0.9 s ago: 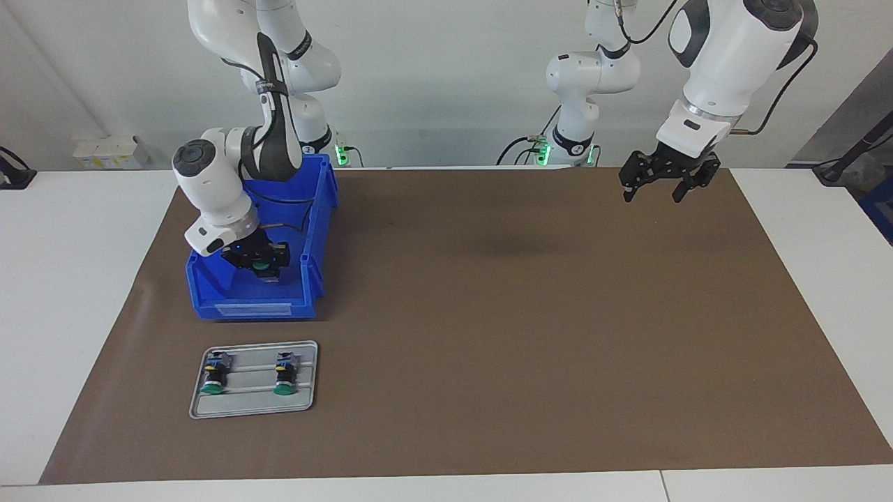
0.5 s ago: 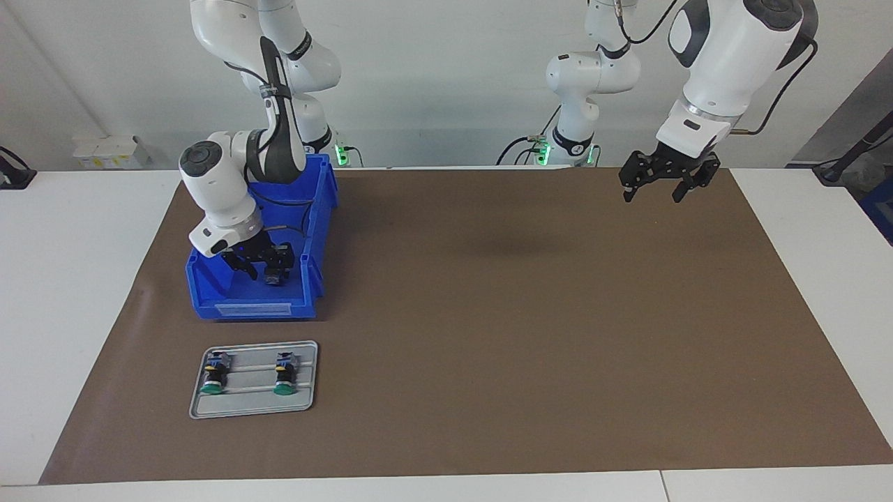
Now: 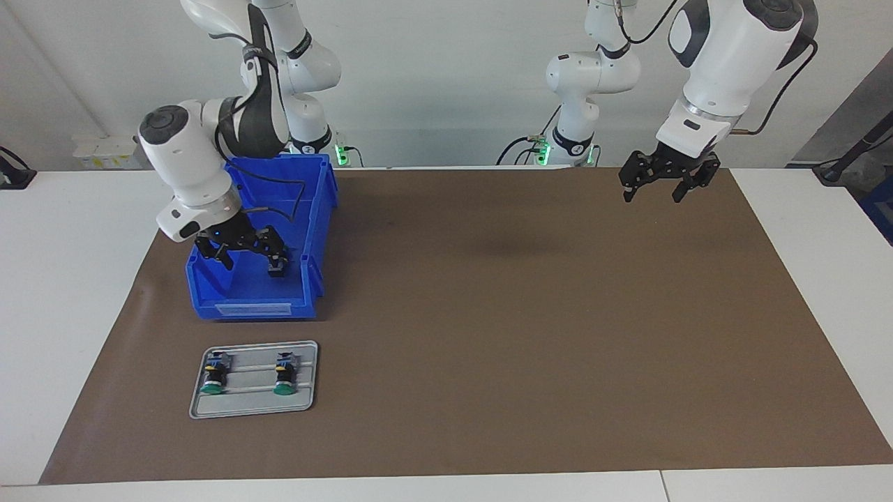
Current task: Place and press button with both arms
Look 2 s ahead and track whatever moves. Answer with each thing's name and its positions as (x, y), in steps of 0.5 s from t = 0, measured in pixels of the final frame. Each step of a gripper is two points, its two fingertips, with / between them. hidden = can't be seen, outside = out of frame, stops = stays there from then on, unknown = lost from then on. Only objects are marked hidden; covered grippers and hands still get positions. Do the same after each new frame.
robot's right gripper: (235, 269)/(276, 267) (196, 225)/(245, 223) (168, 160)/(219, 163) (168, 162)/(219, 165) (172, 166)/(225, 168)

